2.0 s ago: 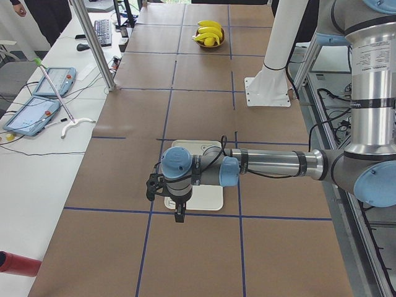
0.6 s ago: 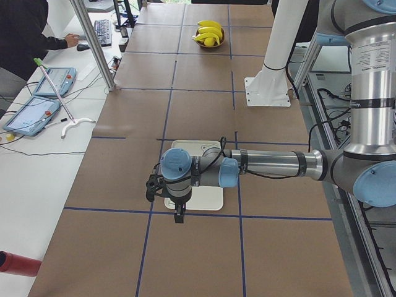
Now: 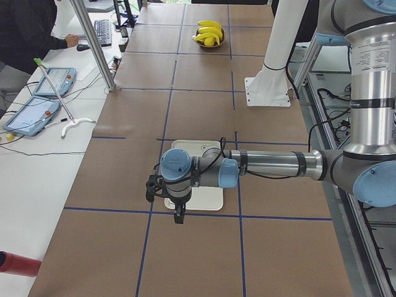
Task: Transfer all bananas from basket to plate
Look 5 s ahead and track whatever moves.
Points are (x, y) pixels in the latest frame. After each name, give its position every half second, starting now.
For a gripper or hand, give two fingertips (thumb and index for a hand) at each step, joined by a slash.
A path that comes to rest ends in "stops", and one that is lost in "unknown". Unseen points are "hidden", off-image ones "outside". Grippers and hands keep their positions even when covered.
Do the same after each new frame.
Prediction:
hand on the right: (78, 40)/(80, 38) (80, 40)/(84, 37) (82, 41)/(86, 37) stops
hand on the left: outside (56, 38)/(59, 37) (59, 38)/(62, 36) (63, 37)/(68, 35) (66, 37)/(70, 35) (64, 38)/(68, 36) (66, 23)/(71, 21) (80, 19)/(85, 16) (96, 16)/(101, 12) (101, 17)/(106, 13) (85, 24)/(89, 22)
robot's right gripper: outside outside outside outside (201, 3)/outside (206, 10)/(205, 5) (207, 13)/(206, 8) (211, 19)/(210, 13) (213, 22)/(212, 17) stops

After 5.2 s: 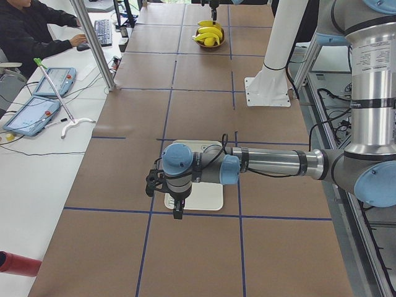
hand on the left: (79, 26)/(82, 25) (70, 19)/(71, 17) (60, 11)/(59, 9) (50, 4)/(47, 2) (49, 3)/(45, 1) stops
robot's left gripper: (180, 214)/(183, 191) (179, 214)/(183, 191) (179, 214)/(182, 191) (179, 213)/(182, 191) (179, 213)/(182, 190) (178, 212)/(182, 189) (177, 209)/(181, 187) (177, 208)/(181, 185) (175, 206)/(179, 184) stops

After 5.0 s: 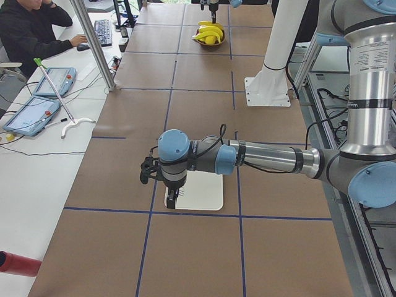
yellow banana: (210, 25) (207, 20) (204, 14) (200, 12) (196, 13) (193, 16) (198, 26) (202, 35) (206, 41) (208, 41) (210, 42)
robot's left gripper: (173, 204)/(178, 182) (173, 204)/(177, 182) (173, 204)/(177, 181) (172, 188)/(174, 166) (168, 154)/(169, 133) (169, 127)/(168, 107) (171, 118)/(170, 100) (176, 101)/(173, 83) (185, 73)/(178, 57) (195, 59)/(187, 44) (205, 54)/(196, 39)
robot's right gripper: (214, 27)/(213, 24) (211, 23)/(211, 21) (208, 17)/(208, 15) (205, 13)/(205, 12) (198, 11)/(198, 11) (198, 14)/(197, 15) (201, 27)/(200, 29) (206, 34)/(205, 36) (212, 38)/(211, 41) (214, 39)/(214, 42) (215, 38)/(215, 42)

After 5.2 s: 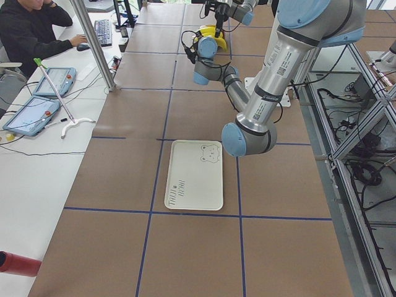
yellow banana: (211, 43) (211, 43) (211, 43) (210, 43) (196, 63) (189, 113) (189, 144) (193, 163) (196, 183) (196, 190) (196, 192)
hand on the left: (47, 3)/(43, 1) (47, 3)/(43, 1) (47, 3)/(43, 1) (47, 3)/(43, 1) (47, 3)/(43, 1) (47, 3)/(43, 1) (47, 12)/(43, 12) (47, 26)/(44, 27) (48, 39)/(44, 42) (51, 41)/(48, 44) (51, 41)/(49, 45)
robot's left gripper: (207, 52)/(199, 37) (208, 50)/(200, 35) (205, 46)/(202, 40) (204, 47)/(201, 42) (188, 63)/(185, 58) (178, 110)/(177, 105) (184, 159)/(183, 153) (187, 180)/(186, 175) (189, 188)/(188, 183) (188, 193)/(187, 187) (188, 194)/(184, 178)
robot's right gripper: (216, 38)/(215, 42) (216, 38)/(216, 42) (217, 38)/(216, 42) (218, 31)/(216, 41) (206, 32)/(206, 39) (195, 37)/(196, 38) stops

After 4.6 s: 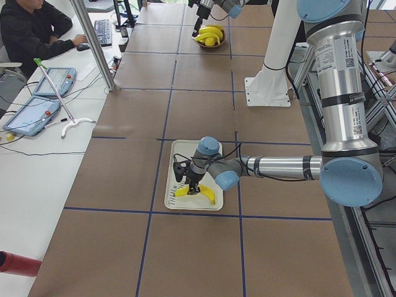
yellow banana: (211, 29) (211, 29) (211, 29) (211, 29) (211, 29) (211, 29) (211, 29) (211, 29) (211, 27) (211, 26) (205, 21)
robot's left gripper: (188, 193)/(187, 186) (186, 193)/(182, 177) (182, 184)/(178, 166) (177, 165)/(174, 148) (176, 161)/(174, 144) (176, 156)/(173, 139) (175, 155)/(173, 138) (175, 154)/(173, 137) (175, 153)/(173, 136) (175, 154)/(173, 137) (178, 151)/(175, 133)
robot's right gripper: (193, 37)/(194, 37) (192, 36)/(193, 36) (192, 30)/(193, 28) (202, 22)/(202, 18) (211, 21)/(210, 16) (216, 23)/(213, 18) (217, 26)/(214, 21) (218, 29)/(215, 24) (217, 30)/(214, 26) (216, 30)/(215, 28) (213, 24)/(212, 23)

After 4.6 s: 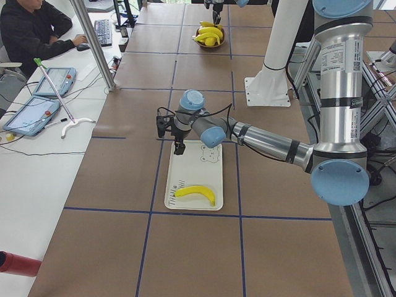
yellow banana: (211, 25) (203, 20) (196, 15) (193, 24) (196, 45) (200, 48) (203, 51) stops
robot's left gripper: (176, 153)/(173, 136) (178, 149)/(175, 132) (174, 129)/(171, 112) (175, 98)/(171, 81) (183, 79)/(178, 63) (187, 71)/(184, 54) (191, 63)/(189, 46) (195, 58)/(195, 41) (196, 60)/(195, 44) (196, 56)/(196, 49) (195, 56)/(195, 49)
robot's right gripper: (215, 29)/(214, 28) (212, 21)/(211, 20) (202, 13)/(201, 12) (194, 23)/(194, 24) (197, 47)/(197, 47) (202, 54)/(202, 53) (205, 55)/(205, 54) (207, 56)/(207, 56) (208, 56)/(207, 56) (208, 56)/(207, 56) (210, 50)/(208, 51)

